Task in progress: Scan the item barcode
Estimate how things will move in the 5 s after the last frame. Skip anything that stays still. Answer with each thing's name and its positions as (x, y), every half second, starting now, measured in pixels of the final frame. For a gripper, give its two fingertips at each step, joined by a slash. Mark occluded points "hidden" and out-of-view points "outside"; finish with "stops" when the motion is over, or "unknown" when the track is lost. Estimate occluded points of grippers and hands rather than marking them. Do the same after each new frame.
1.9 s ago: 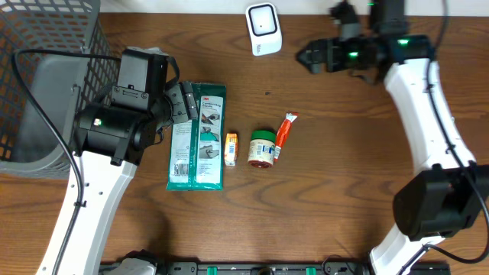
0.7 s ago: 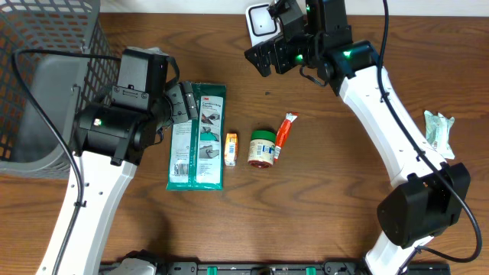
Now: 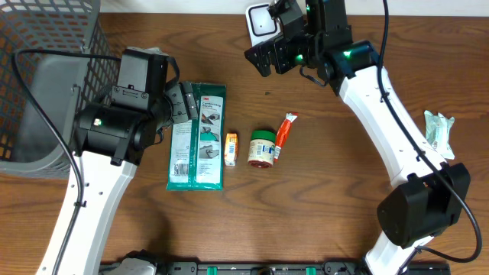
robot's right gripper: (247, 54)/(278, 38) (247, 54)/(278, 38) (247, 54)/(278, 38) (247, 54)/(278, 38) (255, 56)/(275, 47) (281, 106)/(284, 106) (268, 112)/(302, 117) (270, 113)/(297, 119) (249, 125)/(284, 132) (247, 134)/(278, 141) (248, 133)/(276, 140)

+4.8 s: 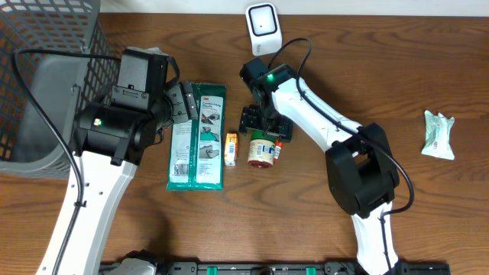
green-lidded jar: (261, 149) (261, 149) (261, 149) (263, 150) (263, 150) (265, 145) (267, 131) stops
robot's right gripper: (247, 133)/(276, 140) (248, 134)/(276, 140) (251, 137)/(276, 143) (252, 137)/(276, 142) (254, 137)/(274, 142) (255, 130)/(276, 133) (257, 121)/(279, 122) (254, 123)/(275, 123) (253, 129)/(281, 128) (244, 123)/(280, 120) (255, 119)/(292, 121)

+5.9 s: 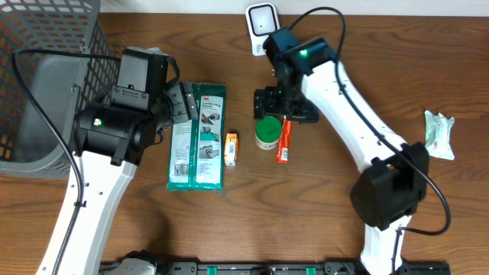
robot's right gripper: (258, 119)/(295, 121) (249, 125)/(285, 125) (249, 127)/(284, 128) (252, 137)/(286, 137) (254, 135)/(280, 133) (254, 133)/(277, 129) (253, 137)/(285, 131) (255, 136)/(281, 132) (256, 136)/(279, 134) stops

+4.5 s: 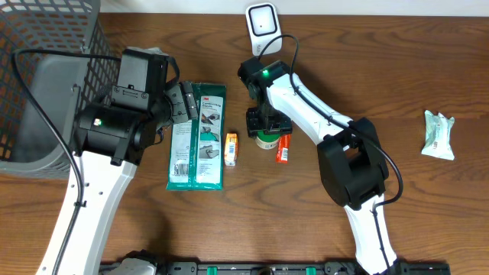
green-lidded jar: (268, 133) (268, 133) (268, 133) (268, 133) (273, 122) (284, 94) hidden hidden hidden hidden hidden
robot's right gripper: (256, 136)/(278, 135) (256, 136)/(278, 135) (256, 136)/(278, 135) (257, 137)/(279, 136) (259, 139)/(280, 137) (259, 101)/(284, 99) (267, 32)/(294, 32) (247, 11)/(271, 8) (247, 4)/(270, 2) (256, 3)/(278, 2) (258, 5)/(279, 4)

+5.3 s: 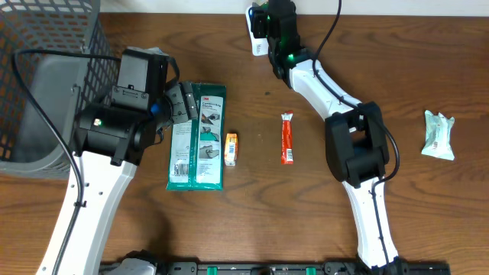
green-lidded jar: hidden hidden hidden (385, 86) (402, 113) (411, 132) (409, 135) (410, 135) (410, 136) (418, 138) (427, 139)
robot's right gripper: (258, 5)/(279, 4) (260, 11)/(282, 10) (313, 22)/(342, 20) (380, 84)/(408, 88) (403, 117)/(426, 126) (399, 127)/(422, 137) (392, 127)/(429, 142) (410, 109)/(414, 111) (388, 131)/(388, 131) (405, 135)/(407, 135) (368, 125)/(379, 129)

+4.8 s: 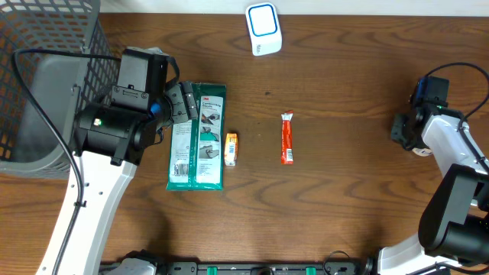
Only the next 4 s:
red stick sachet: (287, 137) (287, 137) (287, 137) (287, 137) (298, 141) (315, 145) (314, 145) (314, 143) (313, 140)
robot's right gripper: (401, 134)/(410, 137) (315, 119)/(329, 121) (271, 125)/(291, 120) (273, 116)/(293, 112) (290, 128)/(311, 128) (315, 125)/(338, 127) (318, 154)/(318, 154) (295, 159)/(298, 159) (284, 135)/(292, 135)

